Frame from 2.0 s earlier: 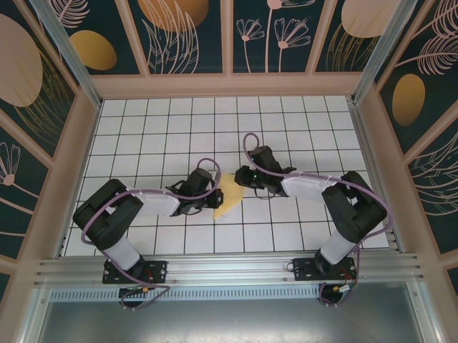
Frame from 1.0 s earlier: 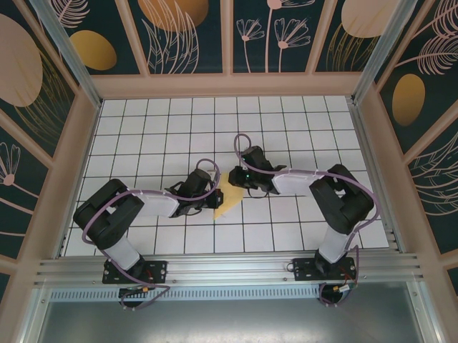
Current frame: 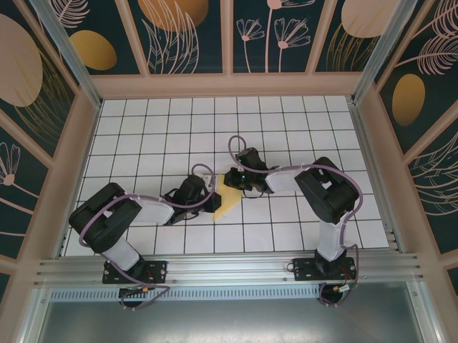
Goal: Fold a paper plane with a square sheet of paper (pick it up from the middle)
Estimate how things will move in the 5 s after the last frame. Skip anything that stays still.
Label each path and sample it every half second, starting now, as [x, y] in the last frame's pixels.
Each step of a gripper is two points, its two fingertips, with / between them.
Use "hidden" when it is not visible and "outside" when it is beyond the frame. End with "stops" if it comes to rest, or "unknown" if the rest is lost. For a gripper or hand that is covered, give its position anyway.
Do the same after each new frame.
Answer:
robot's left gripper: [219, 200]/[221, 201] [223, 201]/[224, 202] [219, 215]/[221, 215] [210, 222]/[212, 222] [222, 191]/[223, 191] [220, 197]/[221, 197] [219, 199]/[220, 199] [221, 201]/[222, 201] stops
robot's right gripper: [226, 181]/[228, 181] [226, 181]/[227, 181] [226, 181]/[228, 181] [225, 180]/[227, 181] [237, 177]/[244, 179] [239, 189]/[246, 193] [235, 193]/[242, 196] [232, 191]/[239, 195] [228, 189]/[234, 192] [228, 192]/[233, 195] [226, 193]/[230, 195]

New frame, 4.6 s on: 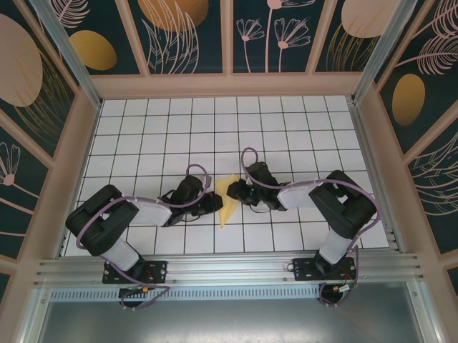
yellow paper sheet: [227, 196] [227, 196] [236, 180] [252, 183] [248, 189] [236, 188] [235, 188] [238, 189] [240, 189] stops
robot's left gripper: [222, 203]/[223, 203] [221, 203]/[223, 203] [218, 197]/[222, 196] [195, 184]/[202, 183] [183, 185]/[190, 183] [188, 189]/[196, 187] [211, 197]/[218, 195] [217, 198]/[224, 197] [220, 198]/[228, 195] [227, 196]/[235, 192] [232, 196]/[238, 192]
robot's right gripper: [228, 192]/[233, 195] [226, 193]/[229, 195] [231, 188]/[231, 188] [264, 168]/[265, 168] [233, 188]/[241, 185] [231, 180]/[240, 180] [243, 190]/[244, 190] [246, 190]/[247, 190] [251, 194]/[252, 195] stops

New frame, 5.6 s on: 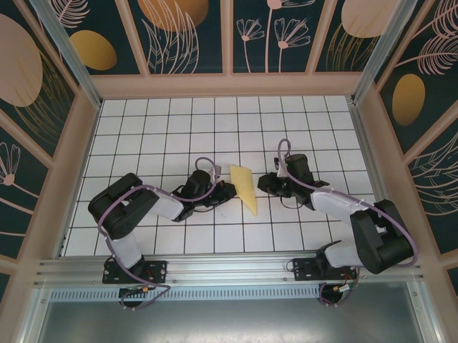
robot's left gripper: [237, 191]/[238, 191] [237, 193]/[237, 192] [235, 194]/[239, 192] [237, 194]/[237, 194] [237, 193]/[238, 193] [237, 194]/[237, 193] [237, 194]/[237, 194] [234, 191]/[239, 189] [229, 186]/[239, 182] [231, 191]/[241, 187] [236, 187]/[238, 186]
robot's right gripper: [258, 184]/[260, 185] [253, 195]/[253, 195] [250, 195]/[251, 195] [252, 191]/[255, 192] [246, 202]/[254, 199] [241, 205]/[247, 200] [244, 202]/[244, 202] [245, 201]/[245, 201] [244, 201]/[245, 201] [243, 201]/[244, 201] [244, 205]/[244, 205]

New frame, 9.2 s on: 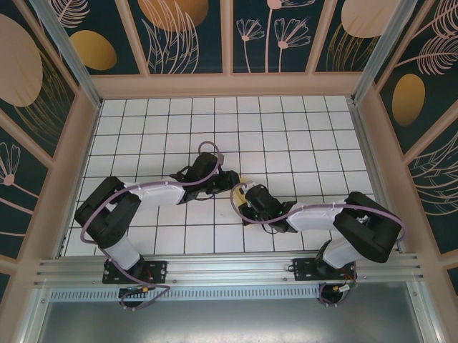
robot's left gripper: [229, 183]/[238, 180] [224, 188]/[237, 184] [222, 189]/[236, 184] [228, 191]/[236, 188] [230, 191]/[233, 190] [230, 190]/[233, 189] [229, 191]/[233, 190] [230, 188]/[231, 188] [230, 189]/[230, 189] [226, 184]/[235, 181] [223, 187]/[231, 184]

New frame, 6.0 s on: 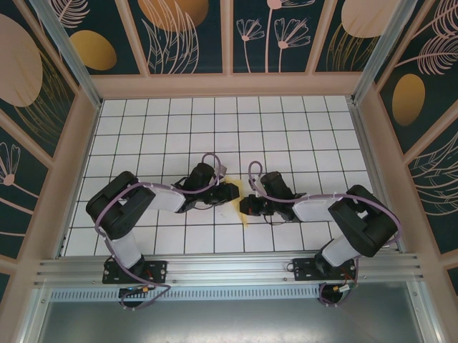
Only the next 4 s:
robot's right gripper: [239, 208]/[239, 208] [240, 210]/[244, 210] [242, 210]/[244, 211] [242, 212]/[243, 212] [242, 212]/[242, 212] [241, 211]/[244, 212] [243, 214]/[245, 214] [245, 216]/[246, 216] [248, 220]/[249, 220]

